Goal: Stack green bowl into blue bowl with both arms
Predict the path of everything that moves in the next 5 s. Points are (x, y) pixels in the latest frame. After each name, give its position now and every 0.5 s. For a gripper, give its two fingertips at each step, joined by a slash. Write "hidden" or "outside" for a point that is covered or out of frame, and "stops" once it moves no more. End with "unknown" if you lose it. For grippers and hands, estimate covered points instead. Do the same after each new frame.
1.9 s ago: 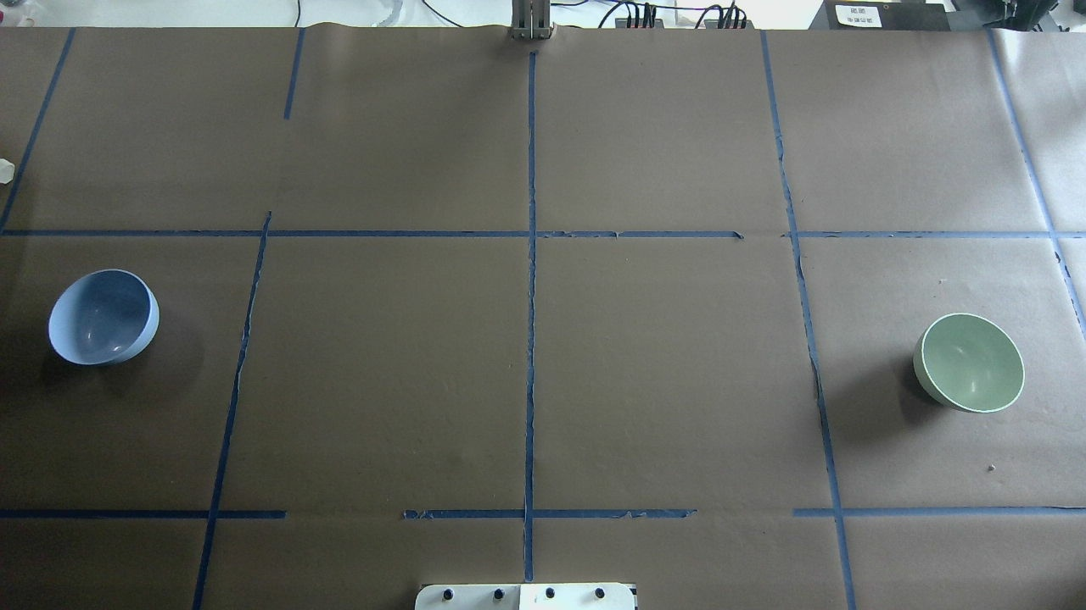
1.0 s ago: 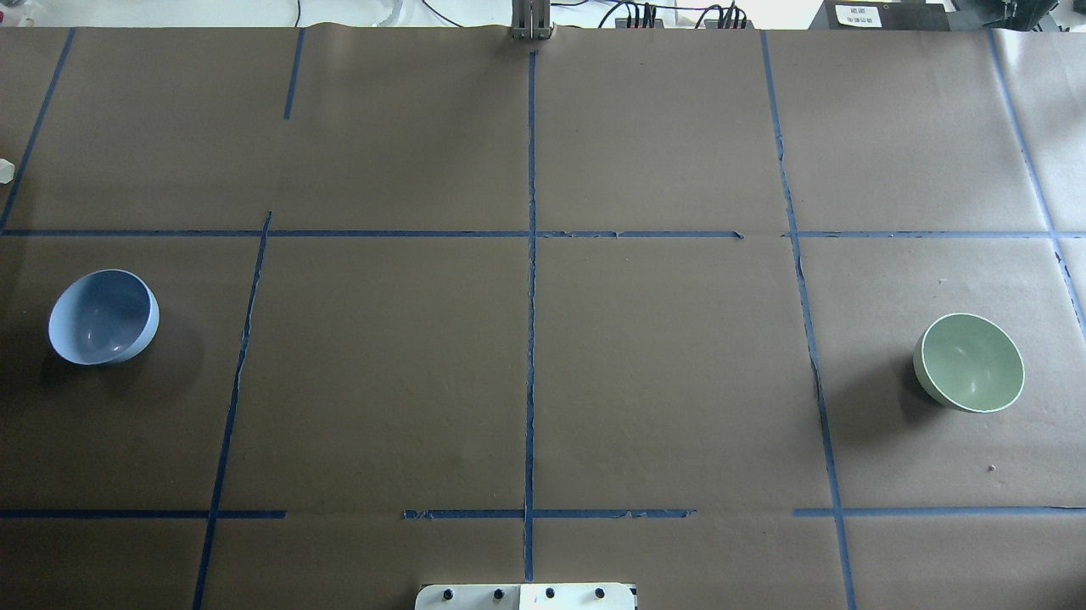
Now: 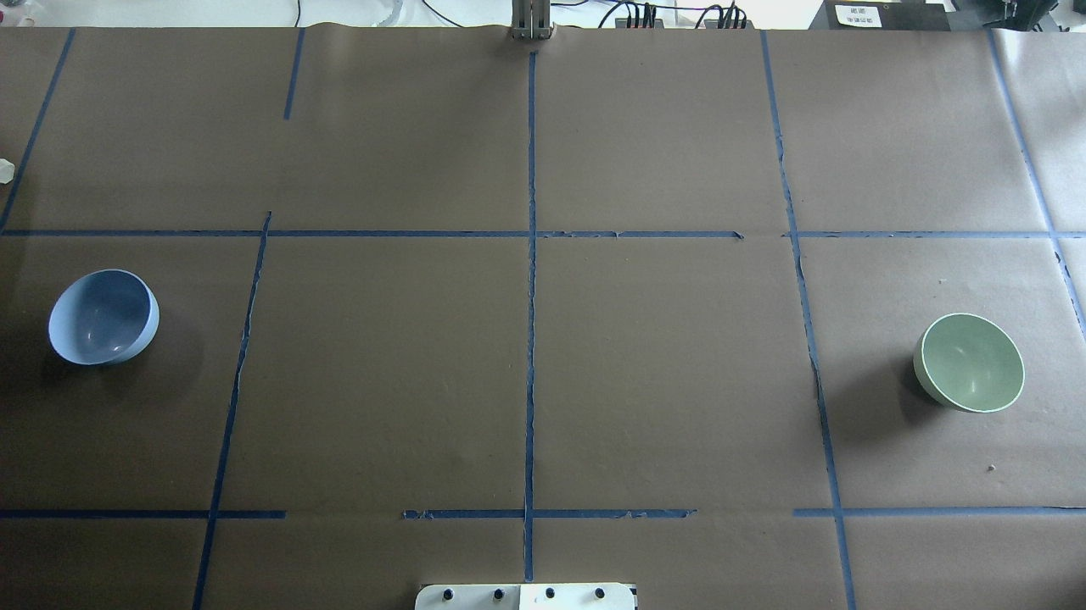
blue bowl: (103, 317) (103, 317) (103, 317) (103, 317) (108, 316) (150, 307) (416, 297) (526, 317) (540, 328) stops
robot's left gripper: outside outside outside (7, 315)/(62, 312) (58, 340)/(101, 337) (118, 318)/(124, 317) (379, 311)/(382, 310) (497, 335)/(500, 334) (494, 344)/(497, 343) (492, 349)/(497, 348) (481, 343)/(519, 335)

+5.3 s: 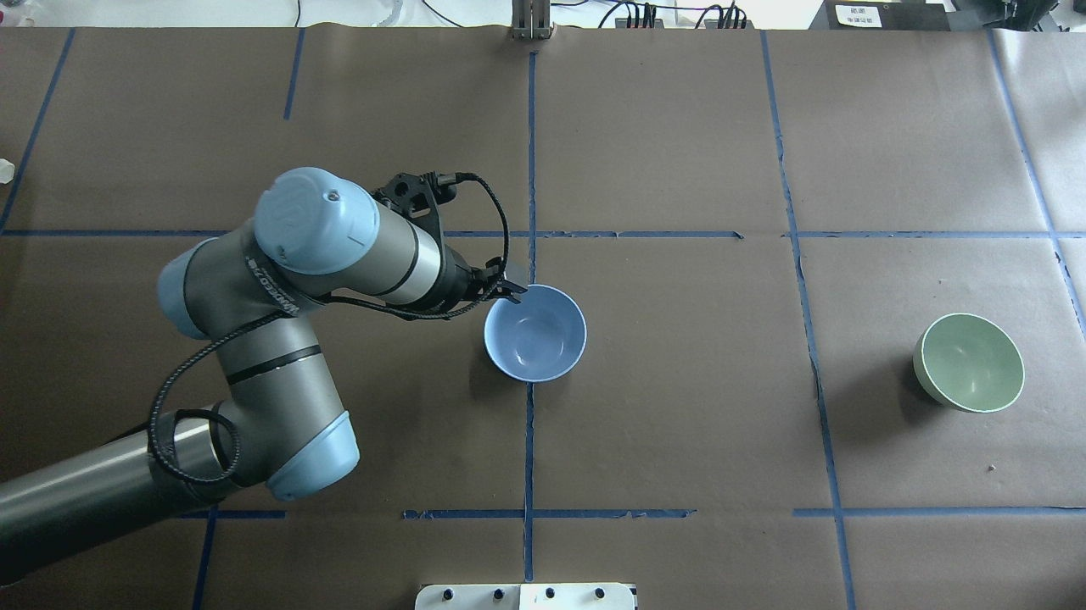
green bowl: (969, 363) (969, 363) (969, 363) (891, 334) (791, 298) (639, 297) (528, 316) (519, 322) (523, 316) (529, 318) (536, 324)
robot's left gripper: (455, 313)/(514, 299) (429, 285)/(494, 267) (427, 283)/(492, 265) (427, 282)/(492, 263) (417, 274)/(483, 254) (397, 263)/(463, 241) stops
robot's right gripper: outside (1022, 322)/(1076, 318) (982, 365)/(1032, 363) (986, 369)/(995, 368) (873, 313)/(875, 313) (653, 311)/(656, 312) (563, 342)/(566, 343) (558, 342)/(562, 343) (562, 337)/(565, 338) (564, 338)/(569, 340) (544, 314)/(597, 336)

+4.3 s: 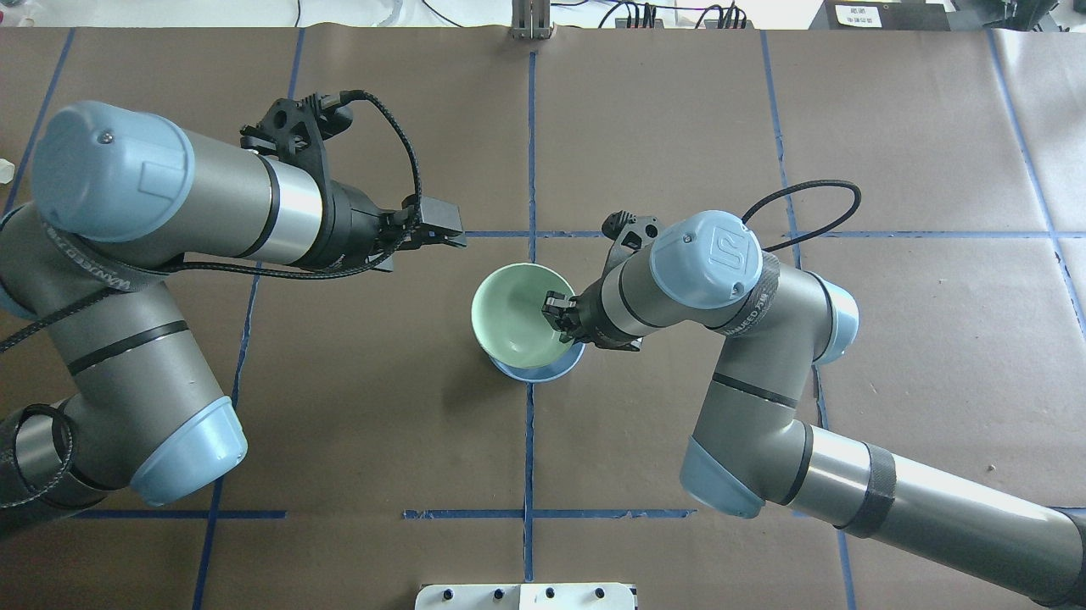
green bowl: (526, 315) (533, 321) (540, 327) stops
robot's left gripper: (394, 262)/(461, 239) (392, 262)/(458, 239) (383, 265)/(449, 241) (281, 255)/(345, 246) (63, 217)/(128, 236) outside outside outside outside outside outside
robot's right gripper: (563, 336)/(567, 337) (549, 330)/(583, 344) (580, 290)/(639, 318) (788, 254)/(848, 272) (1005, 239)/(1067, 239) outside outside outside outside stops

